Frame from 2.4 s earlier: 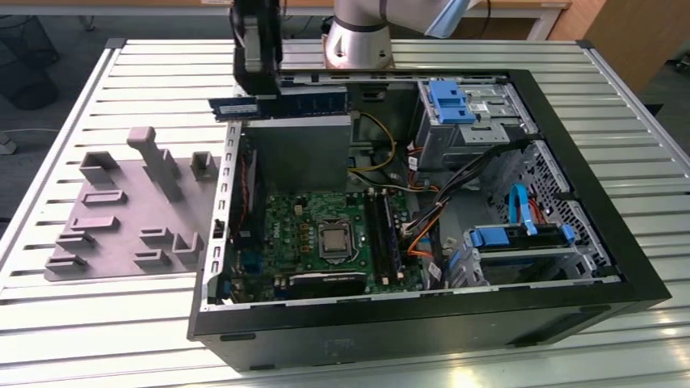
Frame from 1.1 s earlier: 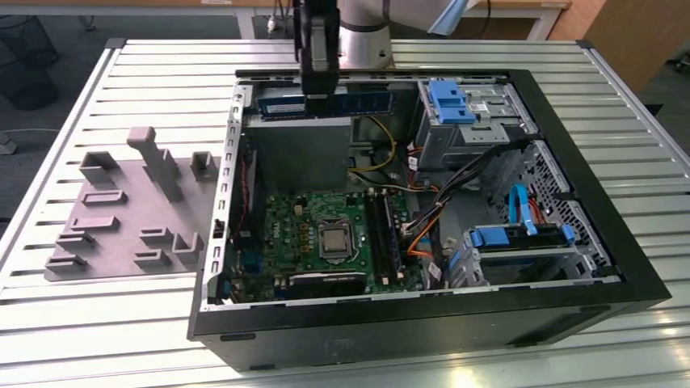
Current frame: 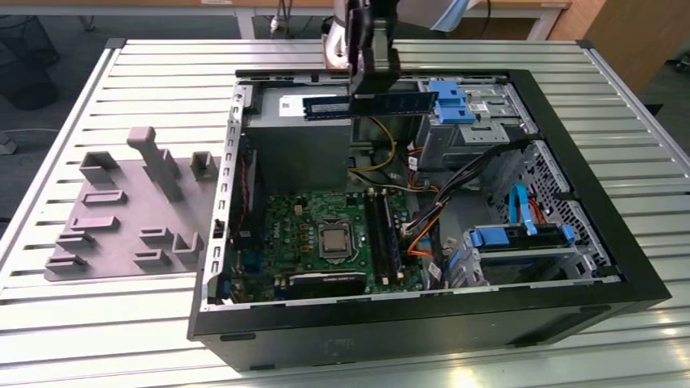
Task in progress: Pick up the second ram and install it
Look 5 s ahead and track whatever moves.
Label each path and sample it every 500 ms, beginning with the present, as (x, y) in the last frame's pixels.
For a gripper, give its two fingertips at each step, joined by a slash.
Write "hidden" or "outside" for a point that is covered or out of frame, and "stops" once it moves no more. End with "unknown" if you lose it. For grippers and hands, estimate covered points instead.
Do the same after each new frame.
blue RAM stick: (371, 106) (389, 106) (399, 106) (406, 105) (412, 105) stops
gripper: (356, 122)/(356, 125) (374, 122)/(374, 124) (389, 121)/(389, 124) (390, 121)/(391, 124) (398, 121)/(398, 123) stops

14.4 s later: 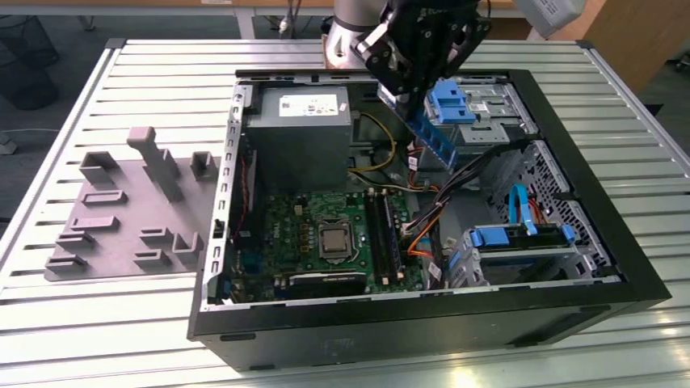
blue RAM stick: (417, 125) (416, 127) (415, 129) (414, 130) (412, 133) (411, 134) (411, 136) (408, 142) (408, 146) stops
gripper: (407, 127)/(404, 128) (407, 128)/(404, 129) (407, 129)/(404, 130) (408, 131)/(404, 131) (408, 132)/(404, 133) (408, 133)/(404, 133) (407, 132)/(403, 132) (404, 137)/(401, 137) (403, 142)/(399, 142) stops

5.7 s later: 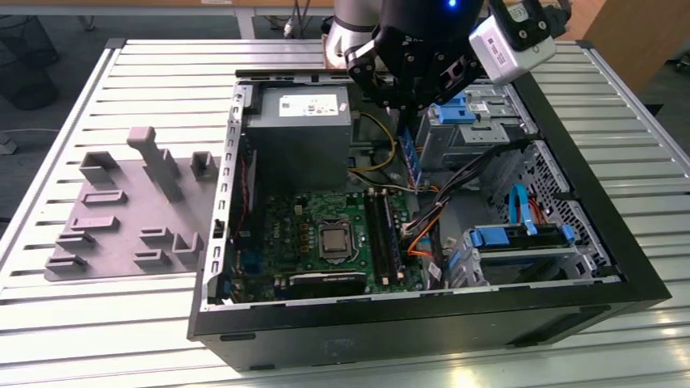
blue RAM stick: (408, 148) (407, 150) (405, 154) (402, 159) (401, 164) (400, 167) (400, 169) (400, 169) (398, 175) (398, 181) (396, 188)
gripper: (403, 142)/(399, 142) (402, 143)/(399, 143) (400, 148)/(397, 148) (397, 151)/(394, 151) (396, 156)/(393, 157) (395, 160)/(391, 160) (395, 160)/(391, 160) (395, 162)/(392, 162) (394, 166)/(391, 166) (393, 171)/(390, 171) (392, 177)/(389, 177)

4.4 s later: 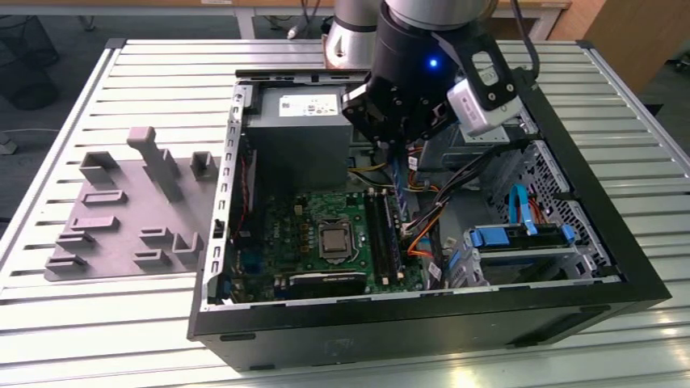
blue RAM stick: (398, 180) (396, 187) (395, 193) (394, 198) (392, 204) (392, 205) (391, 208) (390, 212) (390, 217) (389, 221) (388, 225)
gripper: (393, 170)/(390, 170) (392, 176)/(389, 176) (391, 180)/(388, 181) (390, 185)/(387, 185) (389, 189)/(386, 189) (389, 189)/(386, 190) (389, 192)/(386, 193) (388, 197)/(385, 197) (387, 201)/(384, 201) (387, 204)/(384, 204) (386, 208)/(383, 208)

